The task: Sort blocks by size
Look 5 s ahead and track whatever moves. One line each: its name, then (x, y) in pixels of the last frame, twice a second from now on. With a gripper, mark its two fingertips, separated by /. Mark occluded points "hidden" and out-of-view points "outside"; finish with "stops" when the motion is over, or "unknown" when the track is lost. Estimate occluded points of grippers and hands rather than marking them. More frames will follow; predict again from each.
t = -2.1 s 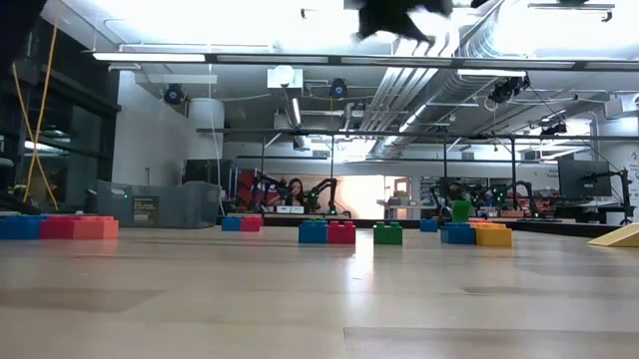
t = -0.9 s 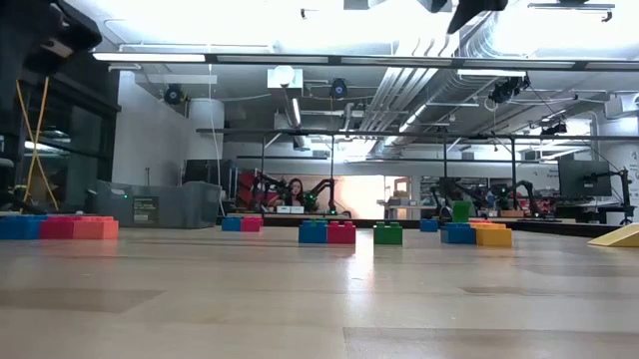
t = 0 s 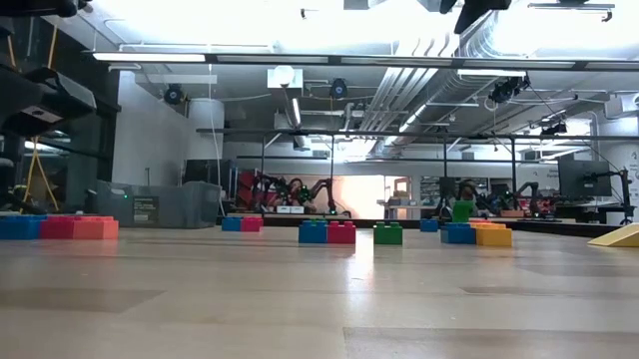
green block: hidden (285, 46) (483, 11) hidden hidden hidden hidden hidden hidden hidden hidden
robot's left gripper: outside (292, 35)/(294, 27) (477, 2)/outside outside outside outside outside outside outside (42, 177)/(16, 173) (192, 107)/(197, 107)
robot's right gripper: (443, 16)/(456, 34) outside outside outside outside outside outside outside/(503, 3) outside/(502, 3) outside/(502, 3) outside/(500, 7)

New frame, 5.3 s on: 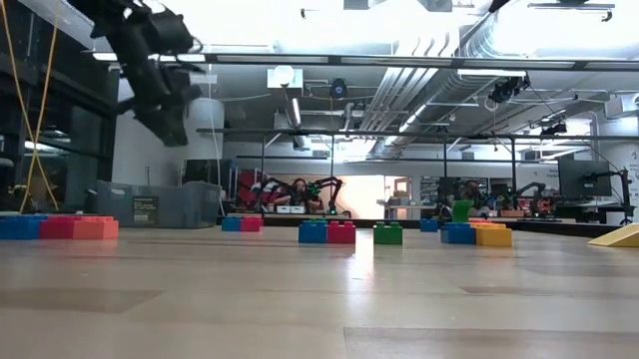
green block: (172, 136) (173, 205) (175, 221) stops
long yellow block: (491, 235) (491, 235) (491, 235) (491, 235) (496, 235) (520, 230) (544, 226) (553, 151) hidden hidden hidden
robot's left gripper: (173, 144)/(180, 144) (174, 149)/(195, 140) (217, 73)/(228, 40) (215, 72)/(226, 36) stops
robot's right gripper: outside/(488, 14) (462, 4)/(481, 20) (468, 122)/(492, 138) (460, 204)/(499, 214) (462, 235)/(501, 235) (475, 238)/(516, 238) (501, 236)/(518, 234) (526, 171)/(539, 171) outside outside (517, 164)/(538, 184)

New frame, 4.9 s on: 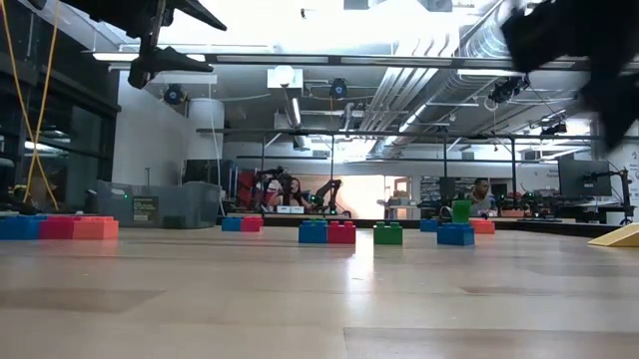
small blue block: (455, 234) (455, 234) (455, 229) (382, 168) (249, 110) (198, 141) (179, 175) hidden hidden hidden hidden
robot's left gripper: (214, 69)/(226, 32) (214, 69)/(226, 32) (214, 70)/(226, 32) outside outside outside outside outside outside (5, 161)/outside outside
robot's right gripper: (584, 115)/(600, 155) (452, 226)/(472, 226) (445, 253)/(462, 247) (360, 155)/(372, 160) (214, 99)/(227, 111) (192, 127)/(200, 140) (185, 101)/(197, 140) (228, 74)/(239, 109) (285, 32)/(306, 60) (314, 46)/(341, 65) (325, 55)/(343, 72)

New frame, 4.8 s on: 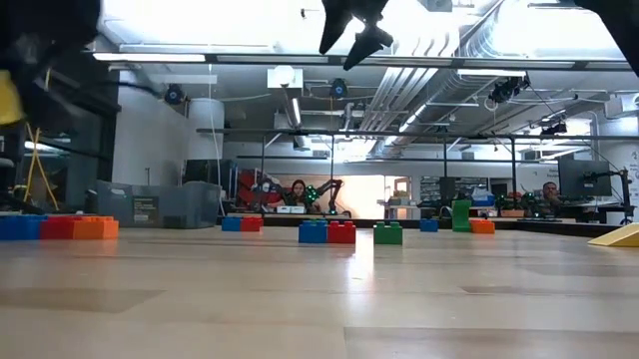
green block: (175, 221) (175, 221) (175, 221) (175, 221) (175, 221) (175, 221) (175, 221) (175, 221) (175, 221) (186, 222) (215, 223)
grey plastic bin: (158, 204) (158, 204) (158, 204) (158, 204) (158, 204) (158, 204) (158, 204) (158, 204) (158, 204) (168, 205) (194, 205)
small blue block: (232, 223) (232, 223) (232, 223) (232, 223) (232, 223) (232, 223) (232, 223) (232, 223) (232, 223) (237, 224) (250, 224)
small red block: (251, 223) (251, 223) (251, 223) (251, 223) (251, 223) (251, 223) (251, 223) (251, 223) (251, 223) (257, 224) (272, 224)
robot's left gripper: outside outside outside outside outside outside (179, 130)/(186, 130) (174, 178)/(188, 181) (189, 185)/(196, 187) (213, 197)/(213, 197) (248, 189)/(248, 189)
robot's right gripper: (323, 54)/(345, 70) (326, 54)/(342, 73) (322, 49)/(340, 71) (322, 49)/(340, 70) (322, 49)/(340, 70) (322, 49)/(339, 70) (329, 28)/(348, 52) outside/(369, 16) stops

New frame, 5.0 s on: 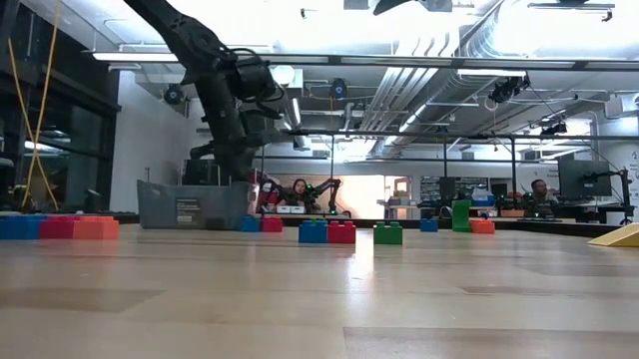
small orange block: (96, 227) (96, 227) (96, 227) (96, 227) (96, 227) (172, 187) (207, 152) hidden hidden hidden hidden
robot's left gripper: (248, 189)/(248, 189) (226, 144)/(226, 144) (138, 146)/(138, 144) (119, 200)/(98, 201) (110, 231)/(87, 243) (129, 226)/(125, 224) (250, 120)/(253, 119) (182, 161)/(192, 162) (143, 149)/(166, 145) (27, 186)/(80, 181) (109, 185)/(109, 177)

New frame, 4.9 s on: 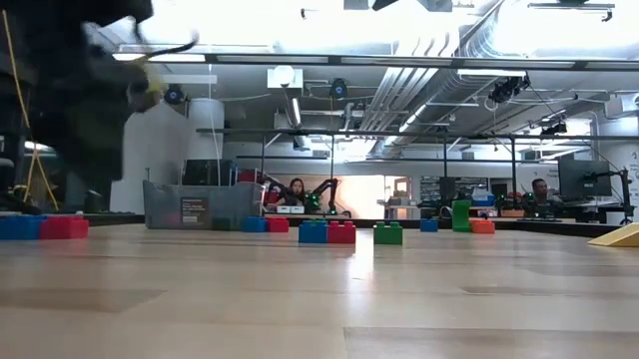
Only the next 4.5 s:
small red block: (63, 227) (63, 227) (63, 227) (63, 227) (63, 227) (109, 190) (169, 153) (196, 167) (174, 220) (174, 220)
robot's left gripper: (100, 189)/(118, 181) (76, 185)/(65, 186) (72, 205)/(53, 206) (76, 220)/(47, 223) (64, 229)/(32, 231) (61, 233)/(51, 235) (222, 124)/(222, 119) (195, 166)/(204, 165) (166, 153)/(188, 149) (36, 198)/(75, 200)
robot's right gripper: outside/(374, 10) outside/(373, 11) outside/(374, 15) outside/(374, 15) outside/(374, 15) outside/(374, 14) outside/(375, 14) outside outside/(394, 0) outside/(394, 5)

